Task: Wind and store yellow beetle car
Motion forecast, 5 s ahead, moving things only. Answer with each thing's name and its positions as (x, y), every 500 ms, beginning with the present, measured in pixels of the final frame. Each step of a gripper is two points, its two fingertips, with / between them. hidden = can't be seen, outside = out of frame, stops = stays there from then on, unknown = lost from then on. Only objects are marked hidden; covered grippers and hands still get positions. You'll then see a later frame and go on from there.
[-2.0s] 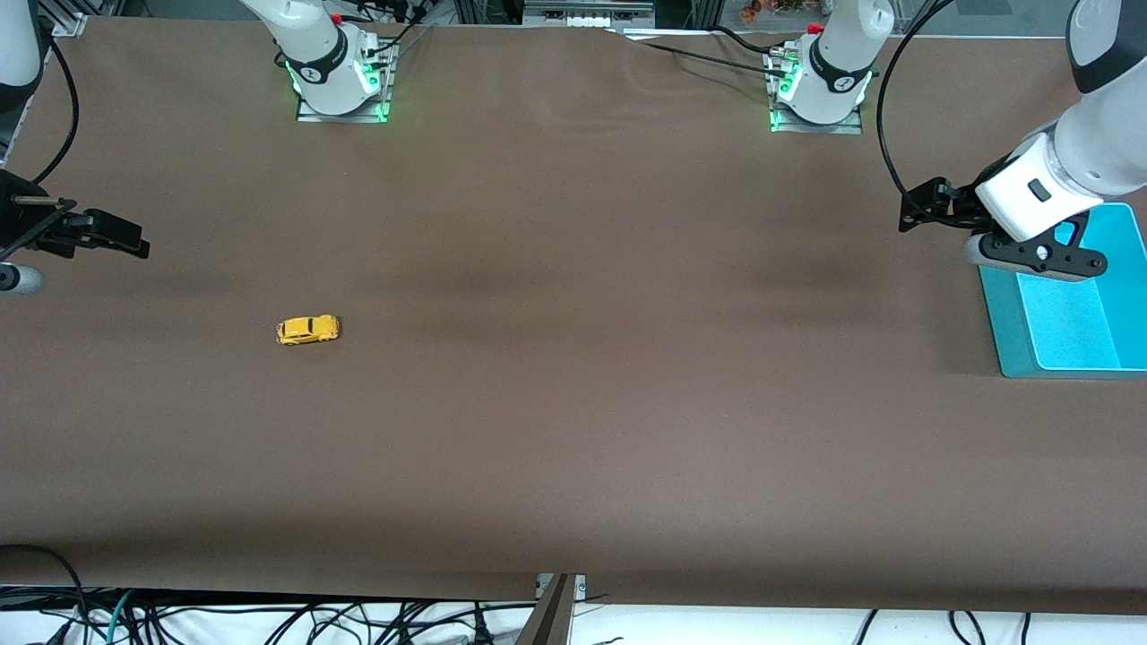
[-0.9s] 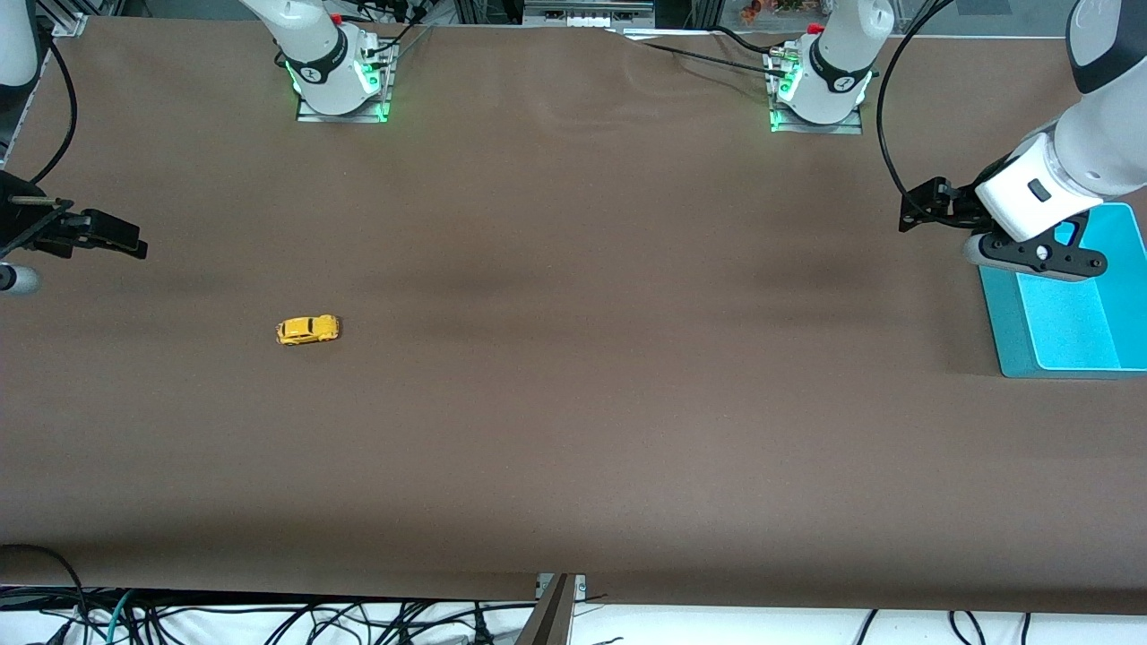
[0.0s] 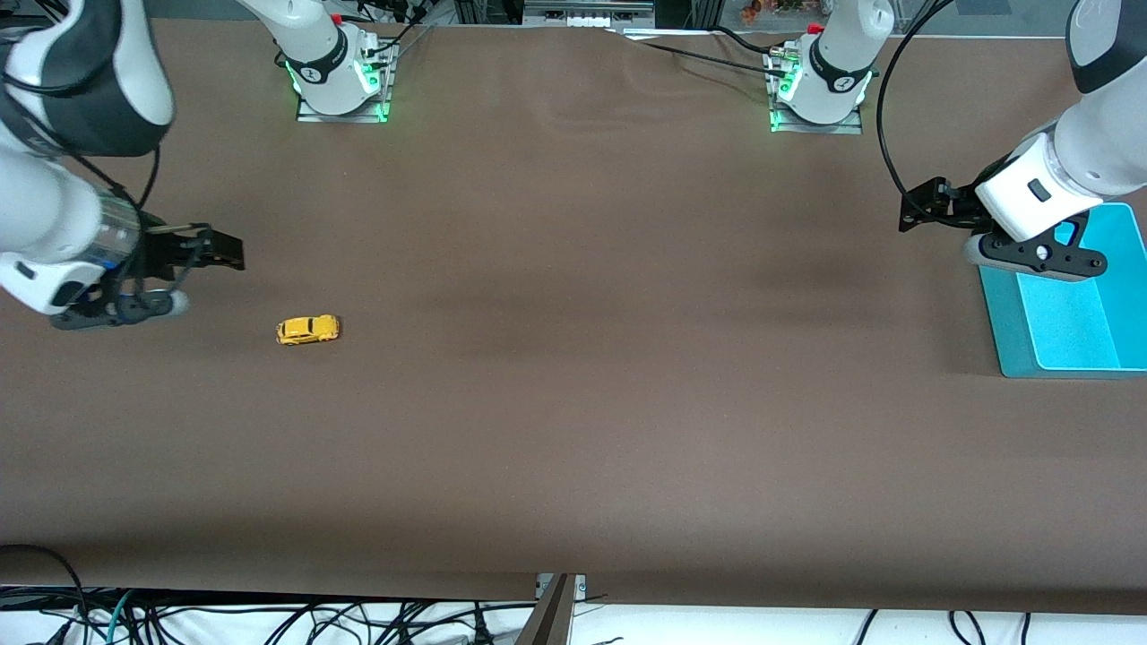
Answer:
yellow beetle toy car: (308, 330) (308, 330) (308, 330) (308, 330) (306, 331) (304, 333) (301, 335) (258, 336) (230, 335) (337, 329) (577, 317)
robot's right gripper: (174, 273)/(238, 263) (226, 292)/(281, 267) (261, 339)/(291, 294) (281, 359)/(294, 312) (291, 358)/(299, 313) (296, 349)/(299, 318) (292, 343)/(295, 325) (233, 345)/(238, 327) (210, 344)/(215, 325) (216, 360)/(226, 316) (201, 370)/(216, 324)

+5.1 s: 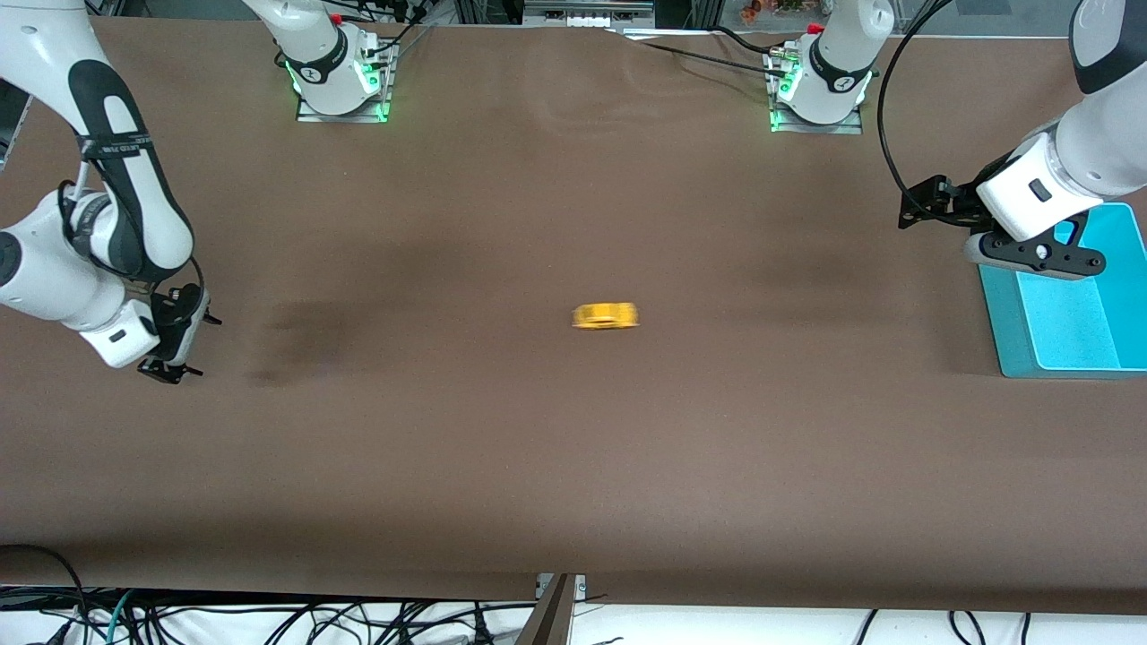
yellow beetle toy car: (606, 315) (823, 306) (952, 299) (952, 299) (952, 299) (952, 299) (952, 299) (952, 299) (952, 299) (963, 291) (994, 270)
robot's left gripper: (904, 221)/(968, 234) (904, 221)/(968, 233) (902, 213)/(964, 230) (913, 217)/(971, 242) (956, 223)/(993, 263) (944, 258)/(963, 305) (941, 264)/(953, 308) (940, 267)/(948, 310) (944, 275)/(953, 316) (944, 291)/(949, 311) (960, 267)/(963, 290)
robot's right gripper: (198, 372)/(215, 325) (189, 375)/(225, 330) (235, 357)/(283, 327) (201, 313)/(260, 287) (122, 289)/(190, 267) (51, 255)/(126, 239) (56, 235)/(128, 227) (61, 224)/(132, 220) (64, 230)/(136, 226) stops

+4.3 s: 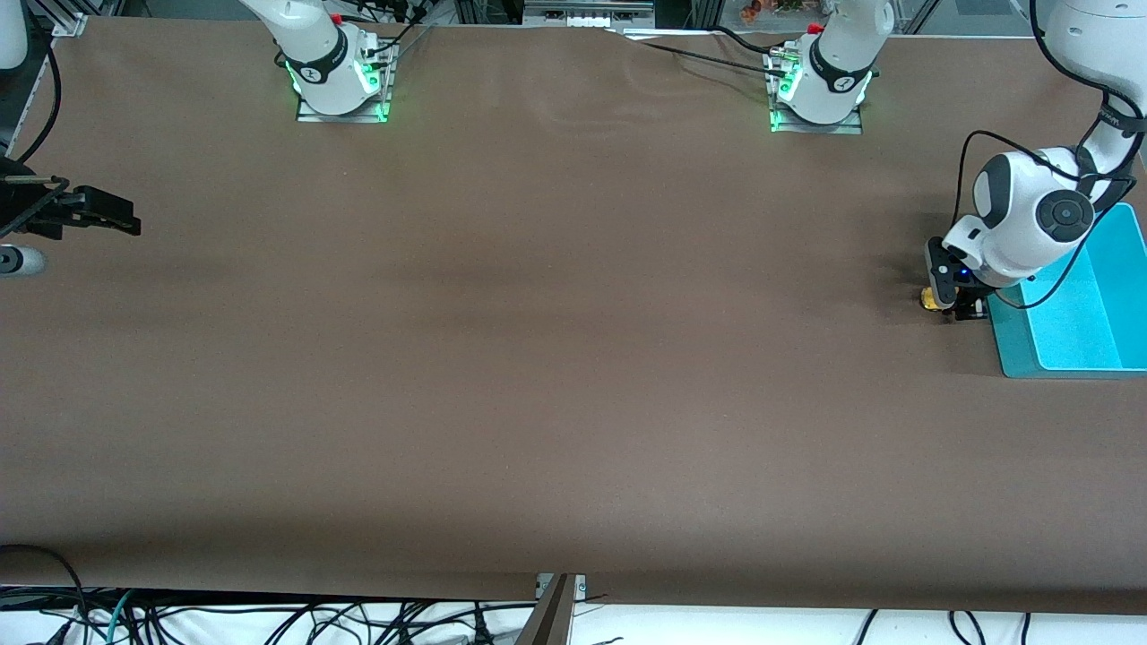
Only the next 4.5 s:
yellow beetle toy car: (952, 299) (983, 278) (1014, 257) (1045, 237) (1048, 243) (1037, 249) (1032, 251) hidden hidden hidden
robot's left gripper: (942, 286)/(948, 312) (952, 285)/(956, 306) (984, 240)/(986, 264) (1041, 227)/(1042, 251) (1046, 234)/(1048, 255) (1038, 233)/(1042, 267) (1044, 206)/(1057, 254) (948, 222)/(974, 267) (915, 222)/(959, 261) (903, 220)/(965, 245)

